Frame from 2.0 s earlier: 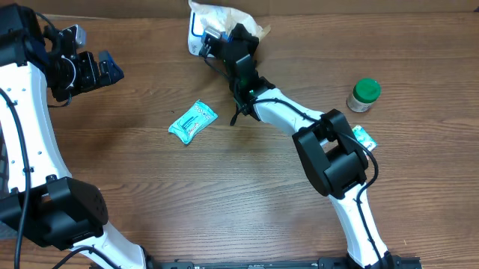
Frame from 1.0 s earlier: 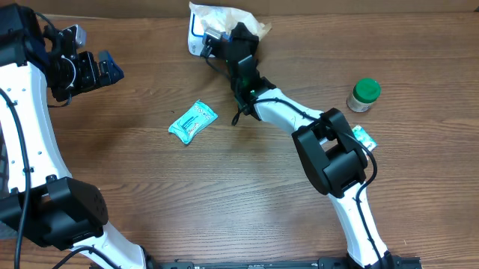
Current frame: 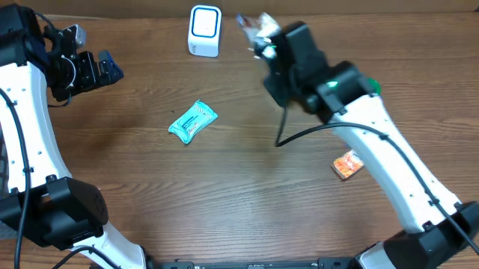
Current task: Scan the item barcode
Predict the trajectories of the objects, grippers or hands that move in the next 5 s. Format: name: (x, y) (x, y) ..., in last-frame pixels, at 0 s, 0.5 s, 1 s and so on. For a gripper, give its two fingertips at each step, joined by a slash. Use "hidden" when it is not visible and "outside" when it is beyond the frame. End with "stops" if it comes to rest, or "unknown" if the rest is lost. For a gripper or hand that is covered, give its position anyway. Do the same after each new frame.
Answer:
beige and brown snack pouch: (263, 39) (317, 137) (344, 158) (345, 155) stops
teal wipes packet: (193, 122) (193, 122) (193, 122) (193, 122) (193, 122) (193, 122) (195, 123) (204, 127) (213, 131) (233, 138) (233, 138)
robot's right gripper: (280, 74)/(280, 74) (315, 135)/(315, 135) (341, 146)/(350, 145) (341, 102)/(380, 104) (235, 79)/(263, 74) (200, 108)/(221, 104) (206, 114)/(219, 112) (208, 122)/(212, 121) (228, 134)/(228, 134) (254, 123)/(254, 123) (243, 125)/(259, 124)

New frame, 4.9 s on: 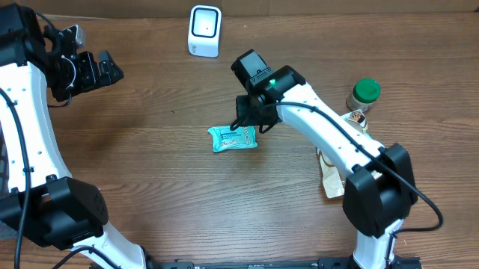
teal wipes packet: (233, 138) (233, 138) (223, 139) hidden hidden hidden (274, 132) (274, 132) (274, 132) (271, 132) (255, 134)
robot's right gripper: (244, 121)/(258, 119) (241, 136)/(257, 136) (240, 142)/(240, 142) (261, 124)/(261, 124) (302, 113)/(302, 113) (302, 117)/(302, 117) (237, 160)/(252, 142) (257, 109)/(282, 100) (301, 110)/(315, 109) (303, 124)/(311, 124) (281, 140)/(290, 138)

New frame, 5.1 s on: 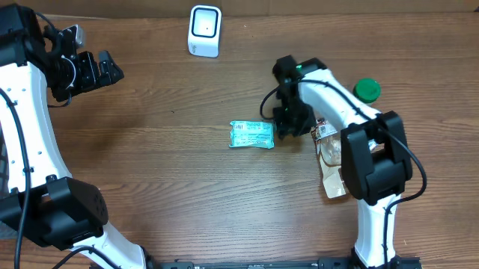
teal wipes packet: (251, 134) (251, 134) (251, 134) (249, 132) (247, 125) (248, 108) (249, 69) hidden (216, 6) hidden hidden
robot's right gripper: (283, 136)/(294, 135) (264, 122)/(282, 125) (261, 137)/(275, 142) (263, 137)/(264, 138) (258, 121)/(259, 121) (262, 119)/(262, 119) (263, 70)/(263, 70) outside (222, 3)/(222, 3) (221, 4)/(222, 4) (231, 1)/(231, 1)

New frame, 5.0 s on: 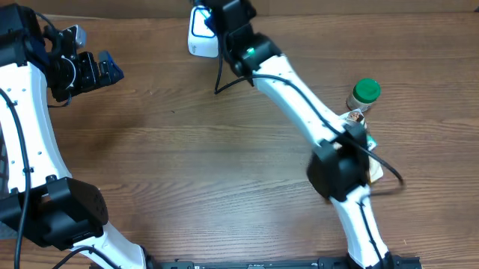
teal wipes packet: hidden (299, 73) (317, 120) (317, 121) stops
robot's right gripper: (231, 1)/(231, 1) (312, 81)/(312, 81) (323, 120)/(326, 121) (345, 120)/(360, 126) (336, 91)/(376, 108) (376, 119)/(423, 136) (390, 90)/(437, 110) (367, 112)/(404, 124) (351, 142)/(384, 148) (346, 147)/(378, 151) (333, 152)/(370, 149)

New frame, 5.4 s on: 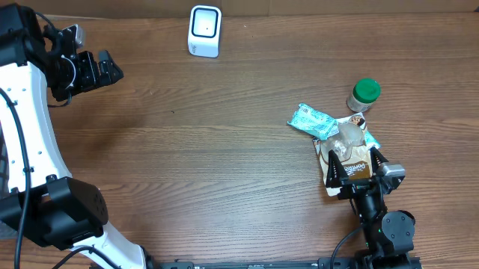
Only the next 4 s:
robot's left gripper: (89, 87)/(123, 75) (89, 87)/(123, 75) (123, 69)/(166, 72) (125, 60)/(177, 77) (121, 70)/(173, 86) (120, 137)/(167, 143) (126, 156)/(168, 158) stops

